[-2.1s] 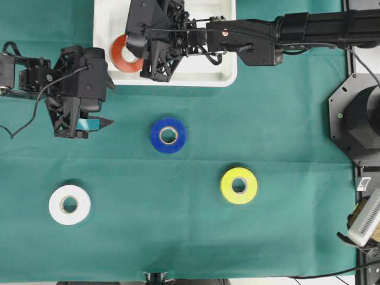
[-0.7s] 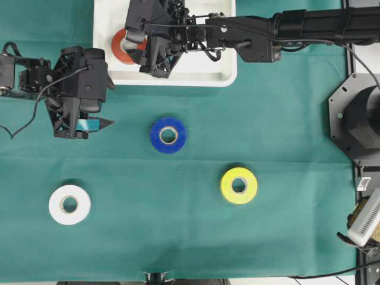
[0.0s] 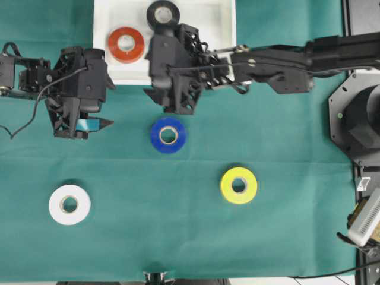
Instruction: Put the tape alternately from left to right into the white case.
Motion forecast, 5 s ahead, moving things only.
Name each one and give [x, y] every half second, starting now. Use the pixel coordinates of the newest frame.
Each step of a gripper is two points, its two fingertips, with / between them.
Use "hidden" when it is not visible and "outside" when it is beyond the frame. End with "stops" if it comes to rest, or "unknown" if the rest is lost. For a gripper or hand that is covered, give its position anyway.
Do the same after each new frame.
white tape roll: [69, 205] [69, 205] [69, 205] [69, 205] [69, 205] [69, 205] [69, 205] [69, 205] [72, 206] [74, 207] [88, 159]
robot's left gripper: [116, 84]/[113, 125] [116, 84]/[113, 125] [116, 84]/[113, 125] [117, 103]/[109, 145] [104, 150]/[87, 190] [91, 172]/[73, 212] [89, 172]/[72, 210] [88, 176]/[75, 205] [84, 186]/[79, 196] [85, 189]/[81, 199] [95, 166]/[91, 177]
robot's right gripper: [143, 95]/[150, 57] [182, 133]/[182, 94] [193, 143]/[190, 104] stops

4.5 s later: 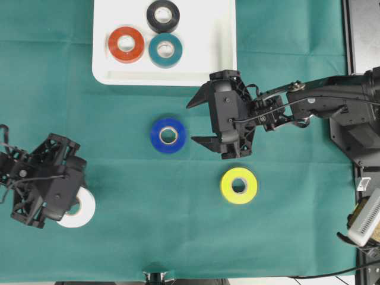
red tape roll: [126, 45] [126, 45] [126, 45] [126, 45] [126, 45] [126, 45] [126, 46] [127, 52] stops
white tape roll: [74, 207] [88, 159] [102, 112] [115, 64] [117, 41] [118, 18] [122, 8] [127, 14] stops
robot's left gripper: [85, 189]/[81, 199] [94, 166]/[91, 177] [110, 101]/[110, 112] [116, 43]/[118, 54] [120, 3]/[124, 13] outside outside outside/[128, 6] outside/[127, 21] [117, 39]/[121, 81] [119, 80]/[115, 123]

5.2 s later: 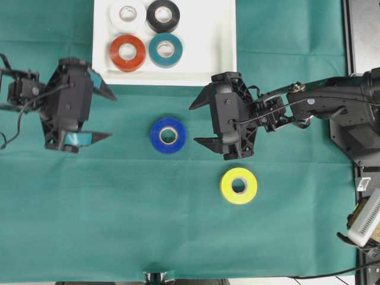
yellow tape roll: [239, 186] [239, 186] [239, 186] [239, 186] [239, 186] [239, 186] [236, 184] [233, 183] [227, 161] [214, 109] [209, 62]
robot's right gripper: [196, 144]/[194, 106] [199, 145]/[196, 107] [217, 164]/[210, 127] [239, 181]/[228, 145] [240, 189]/[230, 154] [235, 193]/[226, 158] [231, 178]/[230, 173] [229, 179]/[228, 174] [228, 155]/[227, 151] [214, 98]/[215, 94] [211, 52]/[213, 48]

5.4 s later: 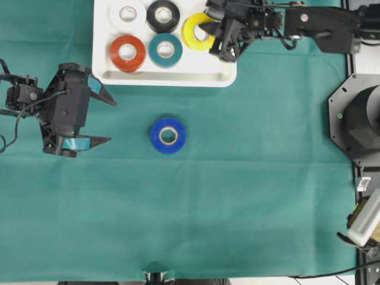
yellow tape roll: [200, 32] [201, 11] [204, 11] [202, 23] stops
robot's left gripper: [118, 101]/[110, 143] [118, 101]/[110, 143] [118, 101]/[110, 143] [118, 101]/[110, 143] [121, 100]/[113, 143] [122, 100]/[114, 142] [132, 102]/[125, 144] [158, 127]/[149, 167] [170, 133]/[161, 172] [168, 134]/[158, 172] [173, 132]/[164, 168]
robot's right gripper: [203, 23]/[205, 19] outside outside [202, 14]/outside [206, 35]/[222, 4] [225, 65]/[236, 31] [230, 74]/[239, 39] [230, 75]/[239, 40] [230, 76]/[240, 41] [231, 77]/[241, 42] [233, 79]/[242, 44]

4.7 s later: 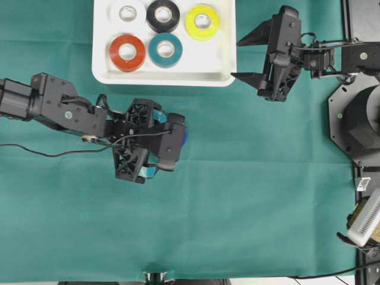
blue tape roll: [168, 135] [169, 134] [169, 133] [169, 127] [177, 105] [193, 69] [201, 58] [201, 59] hidden [202, 55] [202, 55]
robot's left gripper: [169, 132]/[160, 170] [173, 133]/[166, 166] [171, 142]/[169, 151] [172, 138]/[170, 148] [181, 118]/[179, 129] [199, 74]/[198, 85] [205, 65]/[204, 76] [208, 52]/[203, 88] [208, 54]/[203, 91] [187, 80]/[178, 117] [157, 97]/[149, 134]
robot's right gripper: [233, 78]/[242, 44] [233, 79]/[242, 44] [233, 79]/[243, 44] [234, 79]/[243, 45] [234, 79]/[243, 45] [234, 80]/[243, 45] [234, 79]/[243, 45] [234, 80]/[243, 45] [234, 80]/[243, 46] [233, 81]/[241, 47] [232, 86]/[240, 51]

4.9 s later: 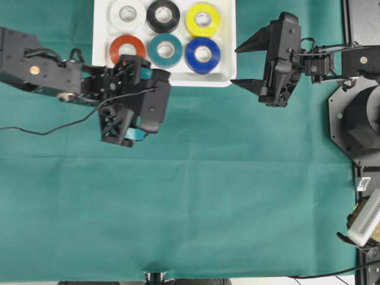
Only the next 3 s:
robot's left gripper: [164, 93]/[155, 130] [144, 102]/[136, 140] [141, 101]/[133, 139] [129, 98]/[122, 136] [106, 88]/[101, 128] [87, 77]/[84, 117] [57, 67]/[57, 109]
robot's right gripper: [232, 85]/[240, 50] [232, 90]/[239, 54] [233, 95]/[239, 59] [232, 109]/[235, 73] [245, 109]/[247, 70] [256, 111]/[257, 72] [261, 114]/[262, 74]

